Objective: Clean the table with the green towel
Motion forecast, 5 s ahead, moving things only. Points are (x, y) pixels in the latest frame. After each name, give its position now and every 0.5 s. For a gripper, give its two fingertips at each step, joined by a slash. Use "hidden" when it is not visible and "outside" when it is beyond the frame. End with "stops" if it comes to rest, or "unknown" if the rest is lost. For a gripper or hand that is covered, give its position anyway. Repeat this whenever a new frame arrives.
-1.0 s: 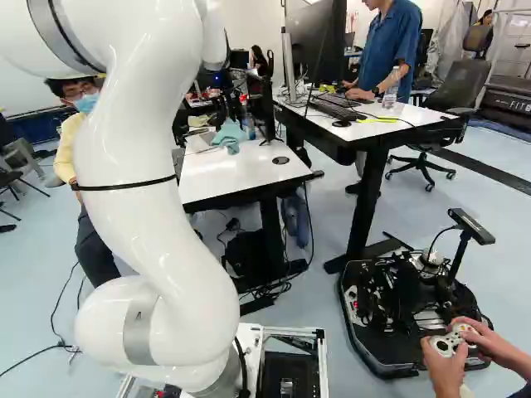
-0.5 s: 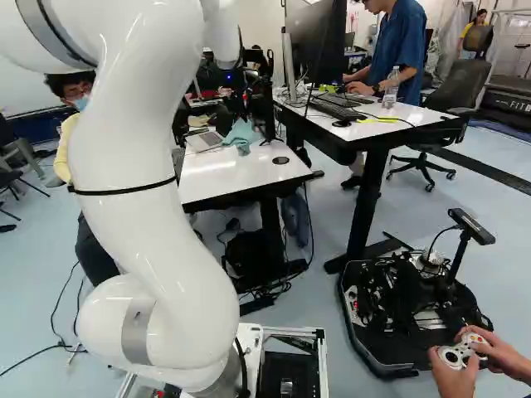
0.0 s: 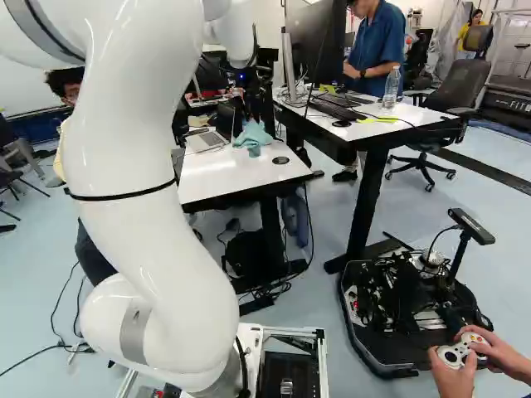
green towel: (252, 137) (265, 135) (275, 133) (275, 133) (281, 163) stops
robot gripper: (251, 122)/(256, 122) (264, 120)/(269, 120) (275, 118)/(280, 118) (275, 118)/(280, 118) (269, 121)/(286, 122) (263, 117)/(293, 120) (261, 116)/(295, 119) (261, 116)/(295, 119) (260, 117)/(295, 120) (259, 120)/(294, 123) (257, 124)/(292, 127)

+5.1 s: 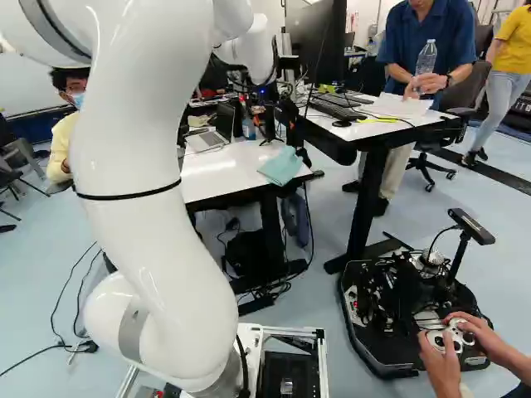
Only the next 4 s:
robot gripper: (257, 125)/(292, 128) (253, 137)/(289, 136) (249, 153)/(285, 139) (244, 177)/(280, 153) (239, 201)/(276, 167) (235, 219)/(271, 180) (233, 230)/(266, 191) (233, 236)/(264, 197) (233, 236)/(264, 197)

